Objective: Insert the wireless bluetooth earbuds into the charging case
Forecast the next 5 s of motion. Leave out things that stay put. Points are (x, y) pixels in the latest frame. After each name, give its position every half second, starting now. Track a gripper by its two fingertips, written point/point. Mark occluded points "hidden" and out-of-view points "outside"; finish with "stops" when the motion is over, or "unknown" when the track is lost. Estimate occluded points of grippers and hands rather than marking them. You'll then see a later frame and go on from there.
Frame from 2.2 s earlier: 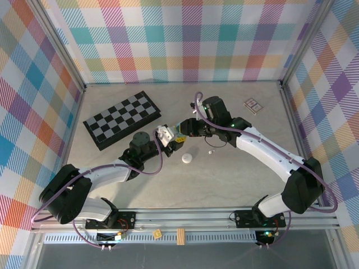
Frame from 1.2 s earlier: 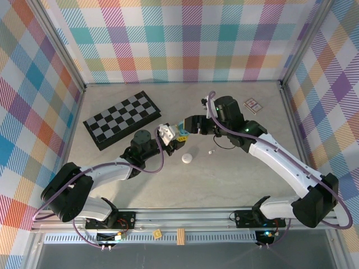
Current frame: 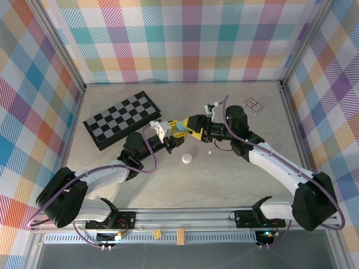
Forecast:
blue charging case: (181, 126) (182, 126) (183, 128) (182, 129) (182, 132) (183, 134) hidden hidden hidden hidden hidden
white round charging case: (187, 158) (187, 158) (187, 158) (187, 158) (187, 158) (187, 158) (187, 158) (187, 158) (187, 158) (190, 154) (195, 147)
robot's left gripper: (183, 125)/(187, 131) (184, 124)/(188, 131) (172, 126)/(185, 144) (163, 135)/(177, 151) (160, 135)/(175, 150) (161, 136)/(177, 147) (181, 144)/(199, 151) (180, 154)/(196, 159) (183, 155)/(193, 158) (184, 153)/(194, 155) (189, 142)/(198, 139)
robot's right gripper: (183, 124)/(189, 130) (182, 125)/(183, 128) (192, 125)/(194, 128) (185, 124)/(189, 126) (178, 131)/(185, 133) (192, 131)/(205, 133) (220, 141)/(234, 144) (223, 143)/(237, 146) (223, 143)/(237, 146) (221, 142)/(235, 145) (210, 148)/(222, 145)

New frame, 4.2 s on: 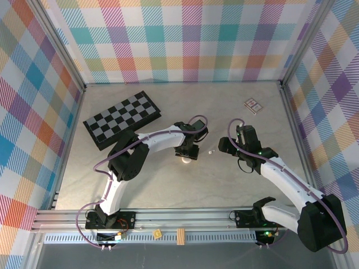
white round charging case: (187, 158) (192, 151) (197, 145) (200, 140) (200, 139) (202, 132) (202, 138) (202, 146) (201, 147) (201, 148) (200, 151)
robot's left gripper: (183, 155)/(192, 158) (186, 147)/(196, 147) (194, 140)/(202, 136) (198, 139)/(204, 133) (197, 138)/(204, 132) (177, 124)/(192, 124) (186, 140)/(192, 154) (198, 150)/(198, 159) (202, 152)/(201, 159) (203, 154)/(203, 157) (203, 156)/(202, 160)
robot's right gripper: (223, 143)/(237, 146) (218, 145)/(232, 145) (207, 147)/(218, 142) (203, 142)/(210, 140) (202, 137)/(204, 137) (205, 132)/(207, 131) (204, 137)/(205, 134) (205, 148)/(205, 145) (204, 150)/(204, 148) (205, 152)/(205, 147) (206, 143)/(211, 132)

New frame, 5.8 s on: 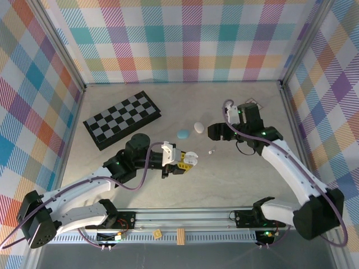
white round charging case: (191, 159) (190, 156) (190, 153) (190, 152) (191, 151) (192, 151) (193, 151) (193, 151) (193, 149) (190, 143) (191, 143)
robot's left gripper: (192, 162)/(192, 166) (192, 159)/(192, 163) (193, 157)/(193, 162) (193, 154)/(194, 158) (194, 154)/(194, 158) (194, 154)/(194, 159) (195, 155)/(195, 159) (195, 155)/(196, 159) (195, 153)/(196, 157) (191, 147)/(193, 151) (192, 148)/(194, 151)
robot's right gripper: (208, 131)/(221, 129) (201, 144)/(213, 143) (199, 145)/(210, 144) (203, 156)/(213, 155) (206, 150)/(214, 149) (208, 154)/(213, 153) (208, 154)/(213, 154) (209, 154)/(212, 154) (209, 154)/(212, 154) (212, 136)/(215, 135) (206, 136)/(208, 133)

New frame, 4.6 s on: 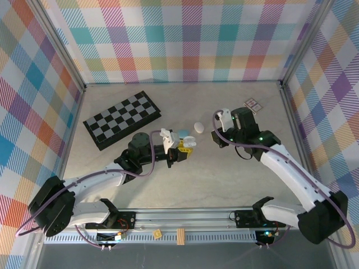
robot's left gripper: (191, 145)/(192, 149) (193, 148)/(194, 151) (194, 147)/(195, 151) (194, 146)/(195, 149) (194, 145)/(195, 149) (194, 145)/(195, 148) (194, 143)/(195, 146) (193, 141)/(194, 144) stops
robot's right gripper: (213, 134)/(215, 132) (203, 137)/(205, 135) (195, 141)/(196, 139) (194, 142)/(195, 139) (193, 143)/(195, 140) (192, 147)/(195, 142) (192, 143)/(202, 130) (191, 142)/(203, 132) (196, 141)/(208, 131) (190, 140)/(202, 131) (196, 136)/(209, 128)

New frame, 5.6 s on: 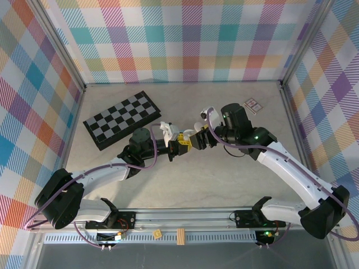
white round charging case: (190, 135) (189, 135) (189, 136) (188, 136) (188, 137) (185, 137) (173, 133) (156, 128) (149, 130) (150, 131) (152, 131)
white earbud: (190, 137) (189, 138) (189, 138) (188, 138) (188, 139) (185, 138) (173, 134) (157, 130) (150, 132) (151, 132) (153, 133)
robot's left gripper: (192, 139)/(193, 143) (192, 140)/(193, 143) (191, 140)/(193, 143) (191, 140)/(192, 144) (191, 140)/(192, 144) (190, 140)/(191, 144) (185, 137)/(186, 140) (155, 127)/(158, 130) (151, 132)/(154, 135) stops
robot's right gripper: (190, 138)/(201, 130) (189, 136)/(201, 128) (191, 132)/(203, 124) (191, 136)/(203, 128) (191, 136)/(202, 129) (192, 135)/(204, 127) (191, 133)/(204, 127) (178, 136)/(191, 135) (150, 139)/(159, 139) (144, 143)/(152, 141) (147, 144)/(150, 143)

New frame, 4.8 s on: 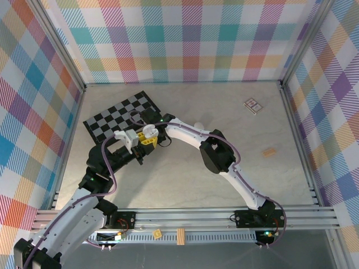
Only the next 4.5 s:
white round charging case: (150, 131) (154, 131) (158, 131) (161, 131) (163, 130) (165, 128) (165, 129) (166, 129) (167, 129) (176, 133)
white earbud: (151, 133) (155, 133) (159, 133) (162, 132) (164, 131) (166, 130) (167, 130) (167, 131) (168, 131) (177, 135)
robot's left gripper: (154, 134)/(156, 137) (154, 133)/(156, 137) (157, 134)/(159, 137) (167, 132)/(169, 135) (169, 132)/(171, 135) (168, 132)/(170, 135) (168, 132)/(170, 135) (168, 133)/(170, 136) (169, 133)/(171, 136) (179, 138)/(180, 141)
robot's right gripper: (145, 144)/(150, 143) (148, 144)/(151, 143) (176, 154)/(179, 152) (203, 168)/(206, 167) (197, 168)/(206, 167) (196, 168)/(204, 168) (199, 168)/(205, 168) (201, 167)/(204, 167) (201, 164)/(205, 164) (205, 138)/(208, 138)

